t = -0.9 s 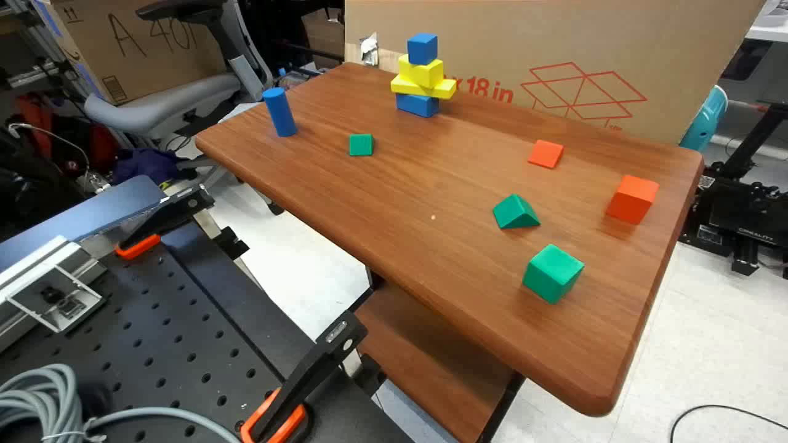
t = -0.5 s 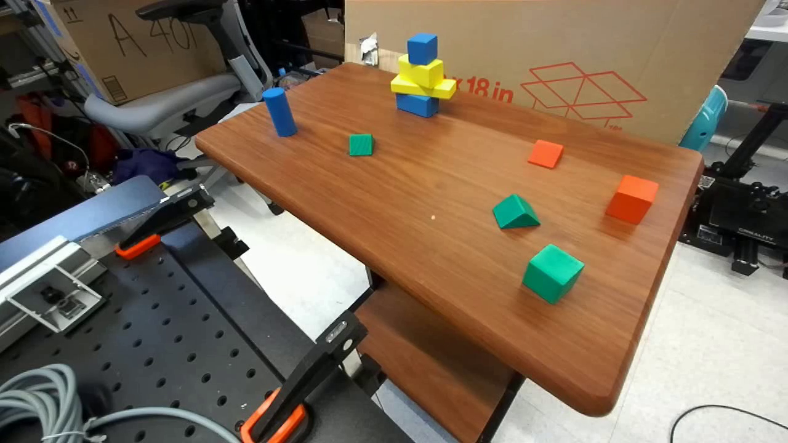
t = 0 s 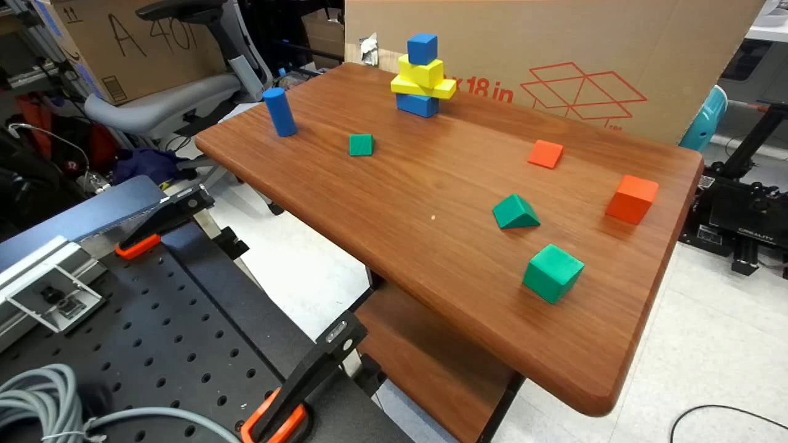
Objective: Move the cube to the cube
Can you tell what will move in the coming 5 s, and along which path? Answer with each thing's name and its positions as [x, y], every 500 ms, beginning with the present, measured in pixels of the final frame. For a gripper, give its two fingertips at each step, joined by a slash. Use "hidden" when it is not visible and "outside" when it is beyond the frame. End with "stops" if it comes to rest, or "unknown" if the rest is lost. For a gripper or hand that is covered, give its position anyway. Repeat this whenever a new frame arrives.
green cube: [553, 273] [553, 273] [553, 273] [553, 273] [553, 273] [553, 273] [553, 273] [553, 273] [553, 273] [547, 226] [533, 126]
gripper: outside outside outside outside outside outside/[593, 125] [713, 263]/[558, 200] [644, 295]/[529, 236] [596, 314]/[508, 262] [564, 298]/[528, 277] [563, 216]/[527, 195]

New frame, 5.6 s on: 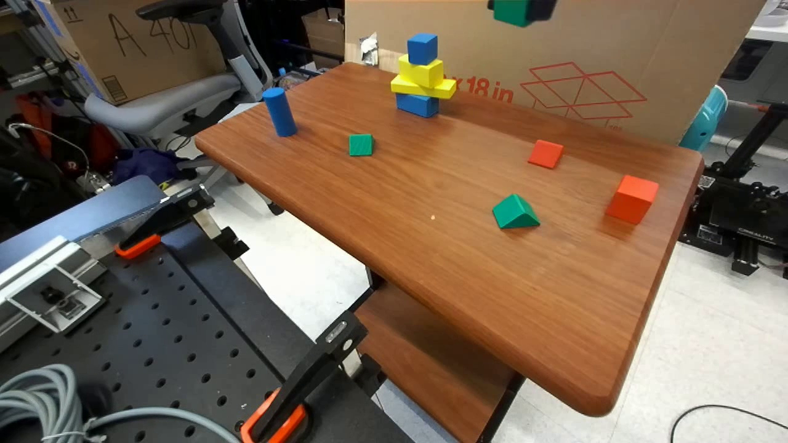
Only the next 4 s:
green cube: [517, 5] [480, 10] [442, 14] [420, 57] [419, 108] [431, 135] [439, 151] stops
gripper: [535, 20]/[502, 13] outside [456, 13]/[430, 12] [430, 74]/[407, 70] [427, 134]/[404, 128] [441, 162]/[418, 156] [457, 167]/[422, 158] [478, 134]/[411, 120] [501, 28]/[412, 27]

